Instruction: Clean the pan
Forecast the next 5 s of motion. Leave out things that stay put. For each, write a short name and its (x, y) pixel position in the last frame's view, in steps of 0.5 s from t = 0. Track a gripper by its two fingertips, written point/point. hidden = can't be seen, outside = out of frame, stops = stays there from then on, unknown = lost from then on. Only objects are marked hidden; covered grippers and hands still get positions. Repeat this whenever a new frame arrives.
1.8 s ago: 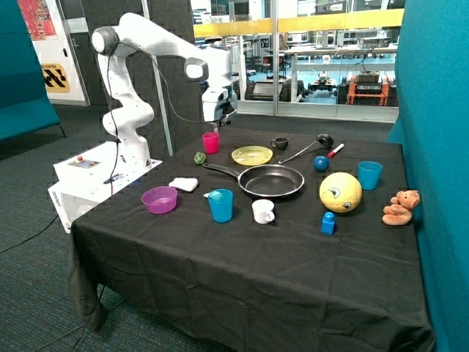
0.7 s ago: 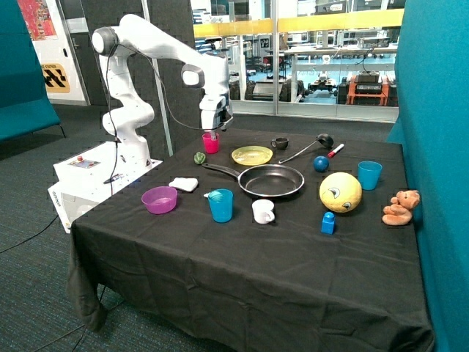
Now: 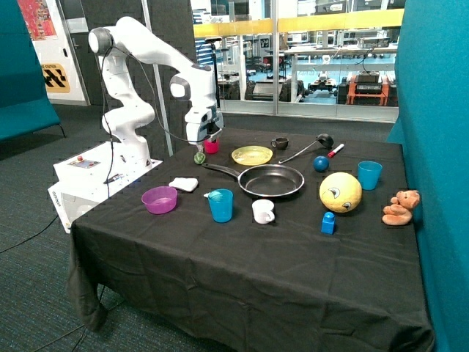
gripper: (203, 152)/(213, 145) (198, 158)/(206, 152) (197, 162)/(201, 159) (197, 164)/(202, 160) (190, 169)/(199, 162) (183, 173)/(194, 165) (182, 178)/(193, 170) (180, 182)/(191, 174) (178, 185)/(190, 176) (178, 187)/(189, 178) (180, 188)/(192, 179)

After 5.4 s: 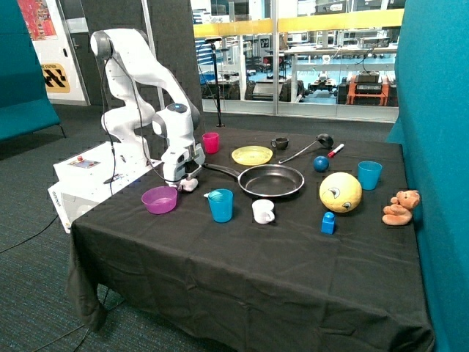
white sponge: (184, 184) (184, 183) (185, 183) (184, 183) (184, 182) (184, 178) (188, 171) (193, 164) (203, 157) (213, 153) (225, 151)
gripper: (182, 189)/(194, 180) (183, 189)/(194, 181) (187, 186)/(192, 183) (187, 186)/(189, 185) (188, 185)/(188, 184) (189, 181)/(189, 181) (191, 175)/(191, 175) (198, 167)/(198, 167) (206, 159)/(206, 159) (220, 154)/(220, 154) (232, 153)/(232, 153)

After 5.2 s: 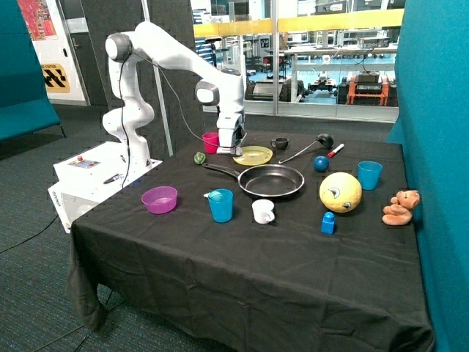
white sponge: (229, 150) (236, 153) (243, 156) (248, 159) (253, 164) (257, 169) (262, 172) (268, 173) (272, 175) (270, 175) (263, 175)
gripper: (235, 153)/(235, 153) (241, 154)/(241, 154) (248, 157)/(248, 157) (255, 161)/(255, 161) (258, 166)/(258, 166) (262, 171)/(262, 171) (267, 174)/(267, 174) (273, 176)/(273, 176) (279, 177)/(279, 177) (277, 178)/(277, 178) (266, 179)/(266, 179)

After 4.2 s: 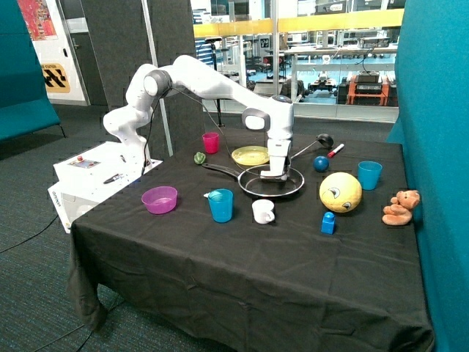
white sponge: (273, 175) (267, 175) (261, 175) (257, 175) (262, 174) (266, 173) (269, 174) (271, 177) (270, 178) (264, 181) (257, 183)
gripper: (279, 177)/(279, 177) (273, 179)/(273, 179) (261, 179)/(261, 179) (262, 176)/(262, 176) (269, 172)/(269, 172) (273, 173)/(273, 173) (276, 176)/(276, 176) (277, 178)/(277, 178) (275, 180)/(275, 180) (271, 183)/(271, 183) (263, 186)/(263, 186)

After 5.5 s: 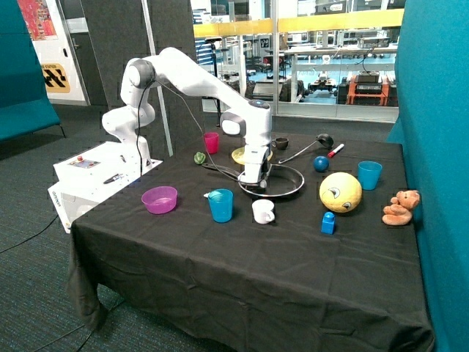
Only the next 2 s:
white sponge: (253, 181) (257, 177) (260, 169) (262, 161) (264, 154)
gripper: (258, 184)/(258, 184) (263, 179)/(263, 179) (269, 173)/(269, 173) (272, 165)/(272, 165) (268, 154)/(268, 154)

